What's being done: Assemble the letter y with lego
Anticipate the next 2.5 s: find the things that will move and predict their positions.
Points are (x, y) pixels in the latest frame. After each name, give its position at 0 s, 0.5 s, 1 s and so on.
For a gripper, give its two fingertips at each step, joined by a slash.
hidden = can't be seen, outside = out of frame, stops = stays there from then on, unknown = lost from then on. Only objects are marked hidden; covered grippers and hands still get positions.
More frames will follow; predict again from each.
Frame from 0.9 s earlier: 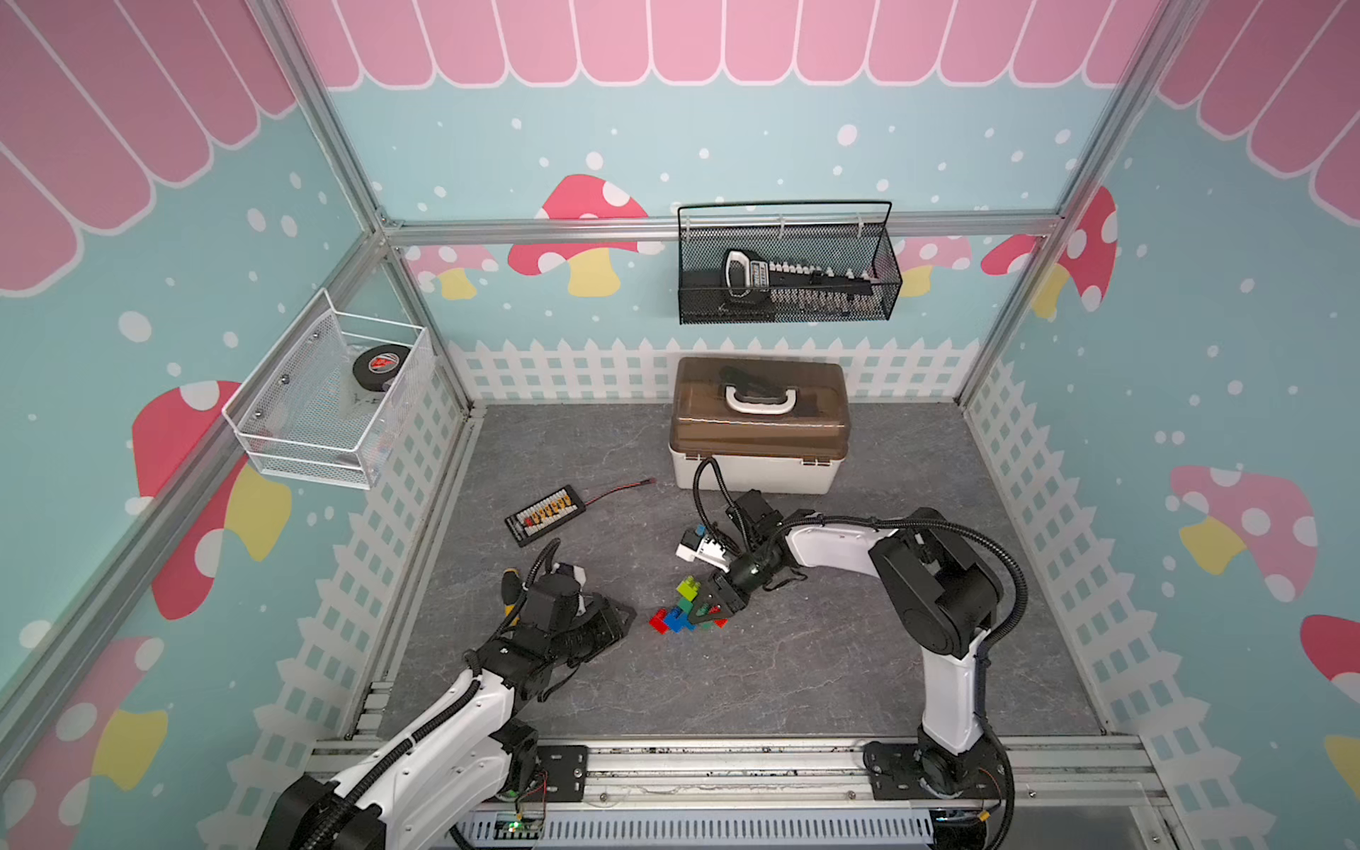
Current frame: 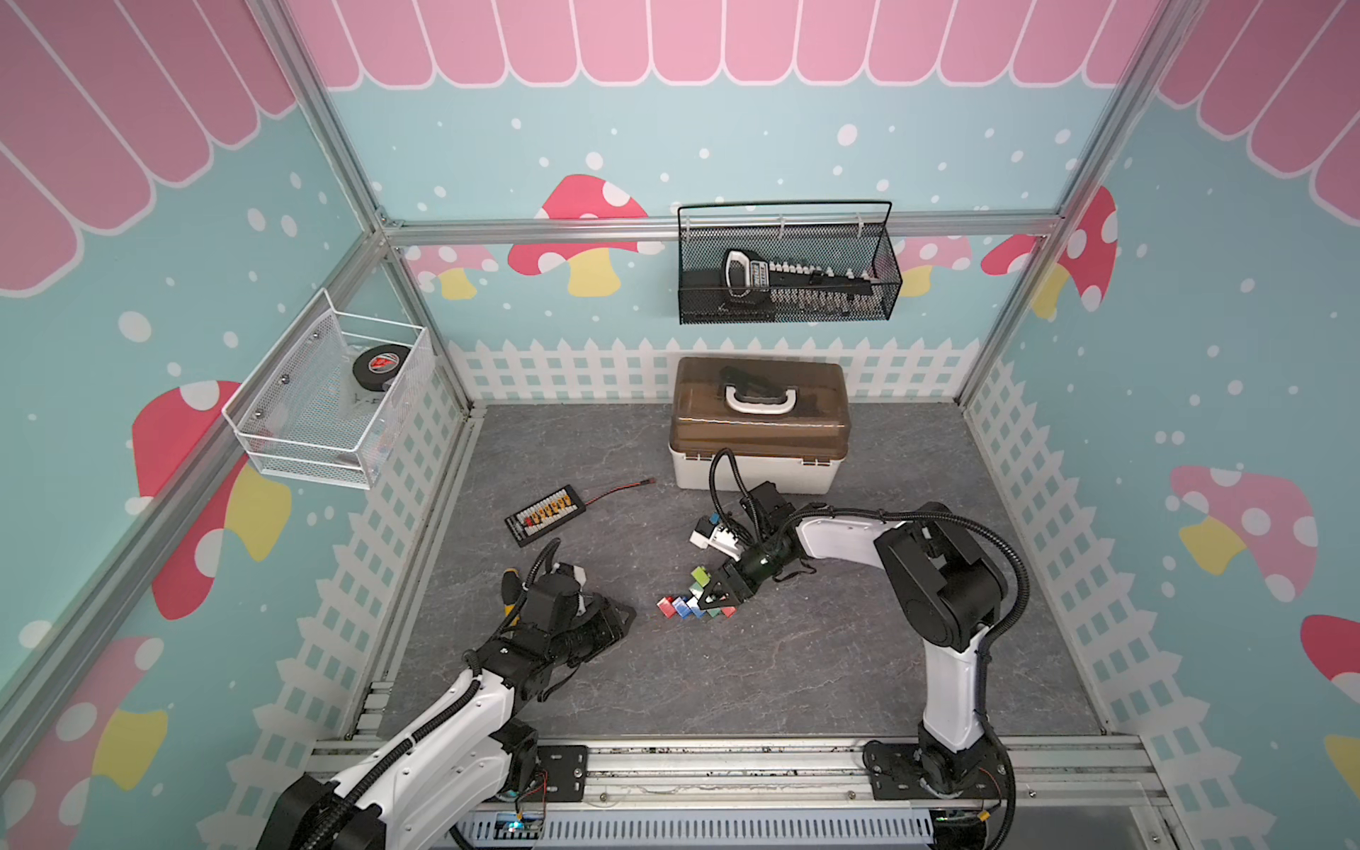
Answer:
robot's left gripper: (614, 627)/(634, 613) (616, 626)/(636, 612) (635, 596)/(653, 585) (656, 609)/(672, 601) (665, 631)/(682, 624) (598, 579)/(646, 561)
robot's right gripper: (700, 605)/(708, 597) (704, 600)/(715, 589) (736, 575)/(754, 560) (758, 570)/(779, 555) (762, 567)/(784, 553) (788, 537)/(838, 520)

